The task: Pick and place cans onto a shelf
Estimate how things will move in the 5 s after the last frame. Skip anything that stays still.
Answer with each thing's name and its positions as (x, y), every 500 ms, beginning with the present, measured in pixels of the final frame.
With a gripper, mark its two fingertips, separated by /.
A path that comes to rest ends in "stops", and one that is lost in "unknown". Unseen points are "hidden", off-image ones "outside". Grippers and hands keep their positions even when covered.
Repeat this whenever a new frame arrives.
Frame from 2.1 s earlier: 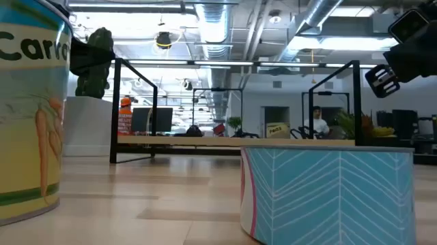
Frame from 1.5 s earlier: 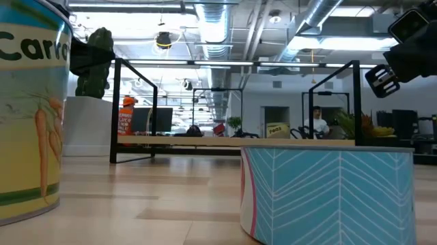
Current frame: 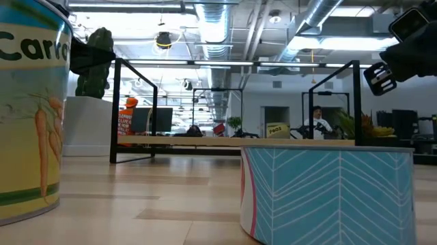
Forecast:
robot's left gripper: (115, 56)/(115, 56) (113, 47)/(113, 47) (117, 54)/(117, 54) (114, 29)/(114, 29) (115, 38)/(115, 38) (116, 41)/(116, 41) (116, 43)/(116, 43) (116, 46)/(116, 46) (117, 51)/(117, 51) stops
robot's right gripper: (388, 50)/(380, 56) (367, 37)/(361, 43) (335, 55)/(335, 61) outside outside (275, 46)/(278, 46) (270, 104)/(272, 105) (269, 109)/(272, 110) (276, 113)/(279, 114) (274, 112)/(278, 114) (269, 111)/(278, 115)

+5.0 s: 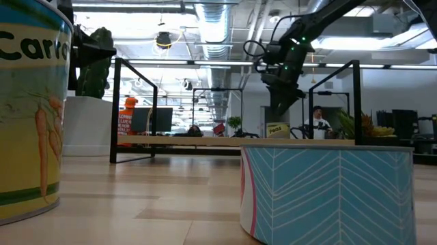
blue and yellow peas can: (278, 140) (278, 139) (276, 138) (256, 121) (221, 85) (204, 94) (200, 108) (207, 111) (208, 113) (209, 113) (203, 113)
robot's right gripper: (269, 111)/(277, 114) (278, 127)/(286, 128) (283, 129)/(284, 129) (259, 102)/(260, 102) (228, 68)/(228, 68) (208, 77)/(208, 77) (209, 91)/(209, 91) (213, 93)/(215, 94) (216, 79)/(220, 84) (245, 90)/(246, 94) (218, 108)/(221, 110)

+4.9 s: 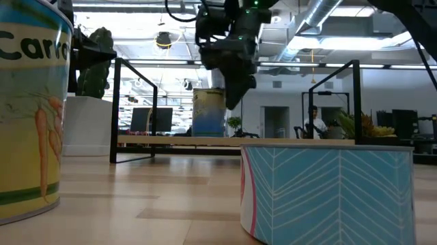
blue and yellow peas can: (209, 113) (188, 114) (179, 114) (174, 115) (167, 115) stops
robot's left gripper: (117, 54)/(117, 54) (117, 54)/(117, 54) (117, 54)/(117, 54) (117, 55)/(117, 55) (117, 55)/(117, 55) (117, 54)/(117, 54) (117, 36)/(117, 36) (114, 4)/(114, 4) outside outside outside
robot's right gripper: (226, 107)/(228, 109) (200, 101)/(203, 104) (199, 100)/(202, 103) (189, 106)/(193, 108) (181, 100)/(184, 102) (203, 66)/(206, 70) (275, 36)/(277, 39) (317, 10)/(317, 14) (375, 11)/(372, 17) (389, 20)/(387, 26) (372, 23)/(371, 30)

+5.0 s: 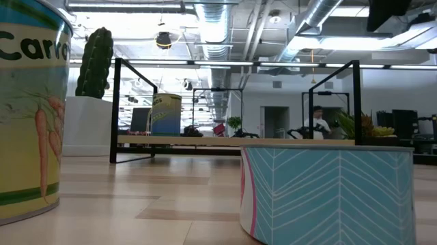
peaches can: hidden hidden hidden hidden hidden hidden (160, 88) (152, 97) (152, 102) (153, 108) (156, 109)
robot's left gripper: outside outside outside outside outside (132, 31)/(132, 31) (154, 70)/(154, 70) (148, 77)/(148, 77) (151, 78)/(151, 78) (156, 79)/(155, 77) (183, 70)/(183, 67)
robot's right gripper: (372, 23)/(371, 30) (372, 23)/(371, 30) (372, 23)/(371, 30) (374, 22)/(373, 29) (391, 14)/(387, 22) (398, 9)/(394, 18) stops

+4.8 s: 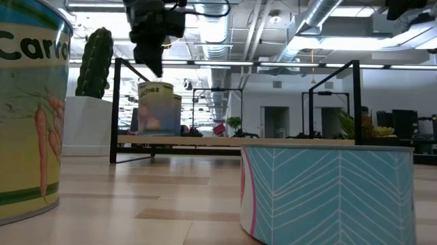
robot's left gripper: (163, 76)/(164, 73) (170, 78)/(170, 77) (169, 93)/(169, 92) (163, 90)/(163, 90) (174, 68)/(174, 67) (117, 39)/(116, 36) (28, 62)/(26, 60) (3, 115)/outside (12, 134)/outside (35, 95)/(35, 95) (201, 25)/(201, 25)
robot's right gripper: (397, 8)/(394, 18) (397, 9)/(394, 18) (398, 8)/(396, 17) (410, 2)/(405, 12) (409, 2)/(405, 12) (409, 2)/(404, 12) (401, 3)/(397, 13) outside/(392, 6) stops

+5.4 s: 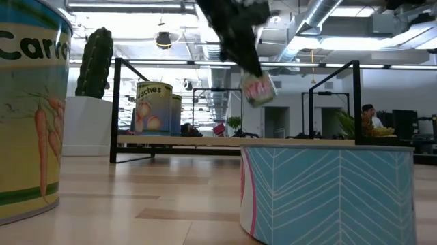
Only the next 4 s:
small green and red peas can: (259, 89) (279, 114) (280, 123) (281, 125) (286, 126) (291, 126) (295, 126) stops
robot's left gripper: (261, 79)/(261, 79) (281, 110)/(281, 110) (282, 110)/(283, 110) (258, 104)/(259, 104) (274, 122)/(275, 122) (283, 117)/(285, 118) (315, 104)/(317, 103) (316, 110)/(318, 109) (307, 113)/(309, 113)
robot's right gripper: outside/(394, 6) outside/(395, 6) outside/(399, 5) outside/(399, 5) outside/(403, 3) outside/(404, 4) outside/(407, 3) stops

